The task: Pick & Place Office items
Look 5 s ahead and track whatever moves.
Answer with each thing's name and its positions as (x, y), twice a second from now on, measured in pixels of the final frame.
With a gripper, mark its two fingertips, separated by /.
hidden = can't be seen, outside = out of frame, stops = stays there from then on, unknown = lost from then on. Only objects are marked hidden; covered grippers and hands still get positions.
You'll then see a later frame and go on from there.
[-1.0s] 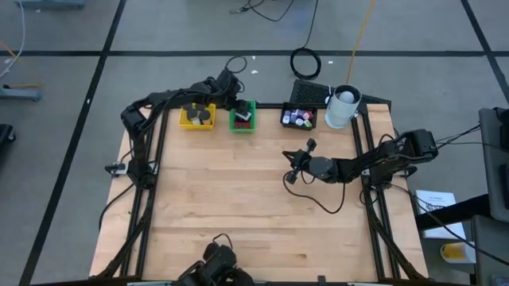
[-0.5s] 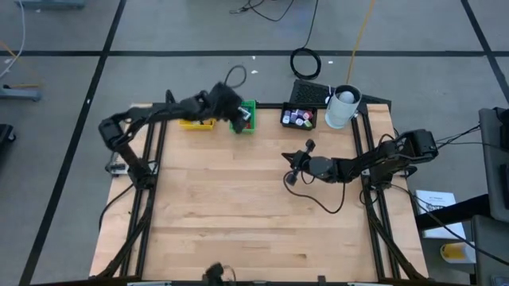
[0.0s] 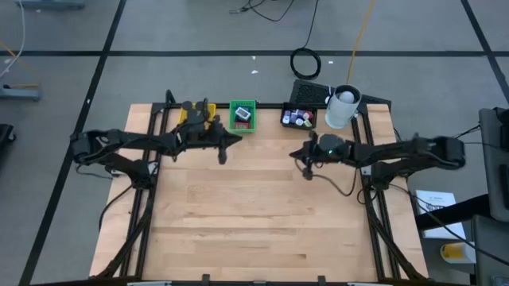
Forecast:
robot's left gripper: (243, 137)/(243, 137) (225, 142)/(225, 142) (211, 147)/(211, 147) (204, 148)/(204, 148) (199, 152)/(199, 152) stops
robot's right gripper: (288, 154)/(288, 154) (310, 151)/(310, 151) (320, 151)/(320, 151) (321, 149)/(321, 149) (319, 153)/(319, 153) (322, 144)/(322, 144) stops

